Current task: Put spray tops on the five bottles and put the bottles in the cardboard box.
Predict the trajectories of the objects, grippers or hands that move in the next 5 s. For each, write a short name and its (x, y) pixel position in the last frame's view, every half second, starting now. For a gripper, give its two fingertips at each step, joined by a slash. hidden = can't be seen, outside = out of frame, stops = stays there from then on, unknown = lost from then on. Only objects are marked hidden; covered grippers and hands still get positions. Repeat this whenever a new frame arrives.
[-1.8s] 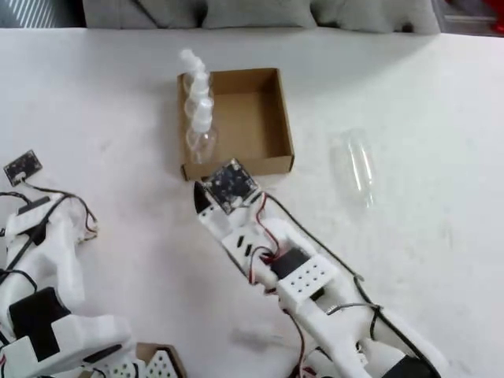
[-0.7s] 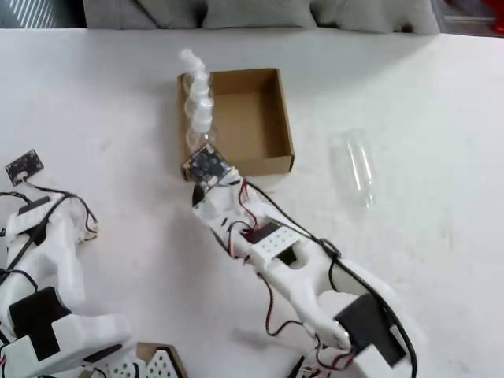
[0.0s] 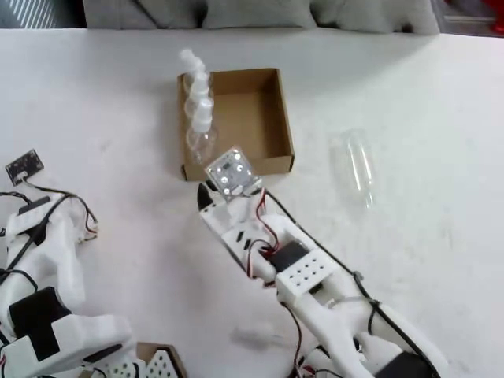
clear plastic bottle: hidden hidden (243, 232) (245, 233) (248, 235) (250, 236) (250, 229) (250, 227) (253, 236) stops
right gripper: (200, 183)/(209, 180) (207, 183)/(215, 182) (200, 229)/(208, 223) (237, 241)/(245, 235) (274, 252)/(282, 247) (305, 258)/(313, 253) (307, 237)/(316, 233) (307, 219)/(317, 217) (303, 223)/(313, 219) (287, 245)/(294, 231) (274, 251)/(276, 223)

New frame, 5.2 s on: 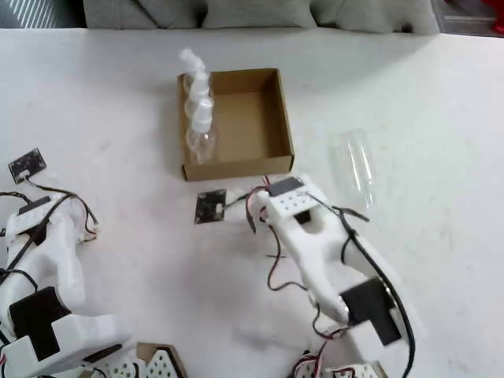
clear plastic bottle: (254, 235) (258, 216) (341, 250) (404, 274) (393, 257) (392, 252) (398, 265) (393, 260) (389, 254) (387, 252) hidden
right gripper: (269, 254)/(269, 220) (274, 234)/(277, 205) (358, 266)/(360, 237) (424, 289)/(426, 260) (425, 272)/(436, 259) (437, 258)/(458, 266) (440, 262)/(461, 268) (427, 252)/(447, 257) (411, 217)/(432, 222) (383, 205)/(405, 206) (343, 224)/(365, 216)

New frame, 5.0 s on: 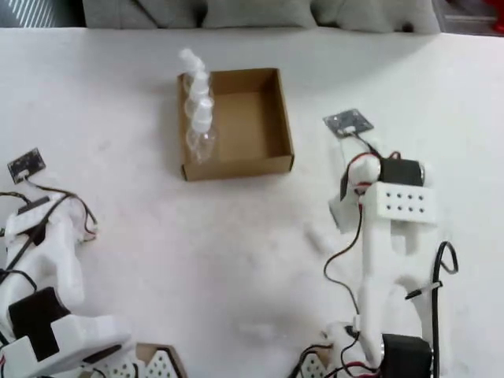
clear plastic bottle: (356, 169) (356, 169) (365, 160) (383, 150) (427, 157) (457, 201) (465, 235) (472, 262) (477, 263) stops
right gripper: (343, 224)/(365, 216) (345, 192)/(370, 183) (353, 169)/(382, 165) (369, 157)/(399, 156) (412, 175)/(442, 174) (441, 225)/(471, 221) (450, 254)/(481, 245) (459, 277)/(489, 265) (471, 293)/(496, 283) (484, 322)/(502, 314) (482, 331)/(501, 324)

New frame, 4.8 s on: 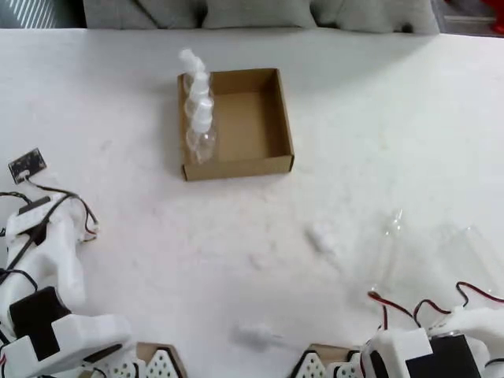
clear plastic bottle: (480, 262) (476, 264) (486, 246) (489, 224) (490, 203) (491, 181) (490, 181) (490, 181) (484, 184) (470, 184) (457, 202)
right gripper: (482, 331)/(501, 324) outside outside outside outside outside (480, 169)/(496, 194) (485, 164)/(498, 192) (468, 169)/(490, 192) (453, 170)/(479, 191) (437, 203)/(466, 215)

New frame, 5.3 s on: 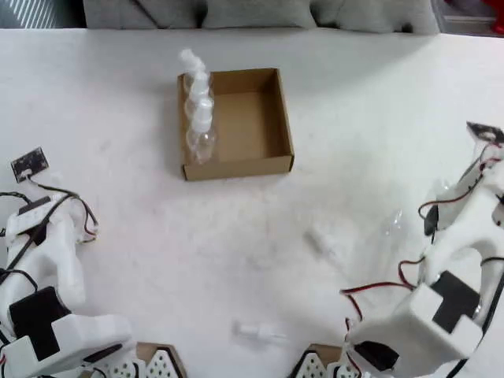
clear plastic bottle: (447, 220) (443, 250) (445, 269) (450, 272) hidden (450, 272) stops
right gripper: (428, 233)/(458, 241) (422, 260)/(455, 265) (423, 274)/(459, 277) (425, 275)/(460, 274) (379, 295)/(400, 282) (306, 324)/(304, 298) (277, 344)/(270, 316) (265, 346)/(257, 324) (262, 339)/(258, 325) (246, 331)/(241, 317) (223, 278)/(231, 266)

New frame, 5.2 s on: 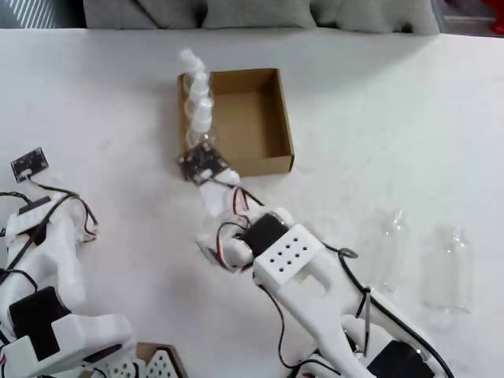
white spray top: (324, 243) hidden hidden hidden hidden hidden (313, 240) (279, 227) (265, 226) (269, 225) (272, 224)
left gripper: (77, 222)/(69, 218) (77, 222)/(69, 218) (97, 223)/(89, 220) (146, 227)/(137, 225) (171, 228)/(162, 227) (175, 228)/(165, 227) (175, 228)/(165, 227) (175, 229)/(165, 227) (187, 228)/(170, 230) (213, 222)/(180, 232) (235, 217)/(189, 235)
right gripper: (214, 257)/(227, 246) (241, 235)/(257, 227) (269, 228)/(288, 221) (300, 243)/(318, 234) (311, 254)/(330, 241) (307, 257)/(326, 241) (295, 252)/(315, 234) (264, 230)/(279, 221) (251, 228)/(265, 220) (255, 226)/(270, 219) (258, 225)/(273, 218)

